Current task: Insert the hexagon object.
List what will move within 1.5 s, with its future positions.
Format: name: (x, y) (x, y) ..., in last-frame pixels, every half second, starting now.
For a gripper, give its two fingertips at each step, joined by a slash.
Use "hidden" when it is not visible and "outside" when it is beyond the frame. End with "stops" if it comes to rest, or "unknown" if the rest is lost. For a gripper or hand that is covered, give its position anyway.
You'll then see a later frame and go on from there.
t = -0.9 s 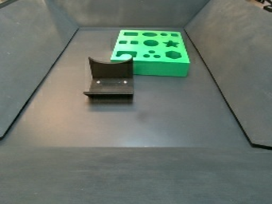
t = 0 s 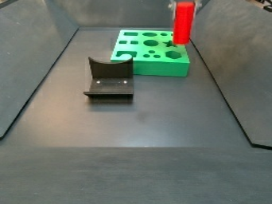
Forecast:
red hexagonal peg: (183, 23) (178, 33) (173, 44) (172, 51)
robot gripper: (173, 19)/(194, 19) (168, 30)/(188, 30) (164, 40)/(184, 40) (162, 47)/(181, 47)

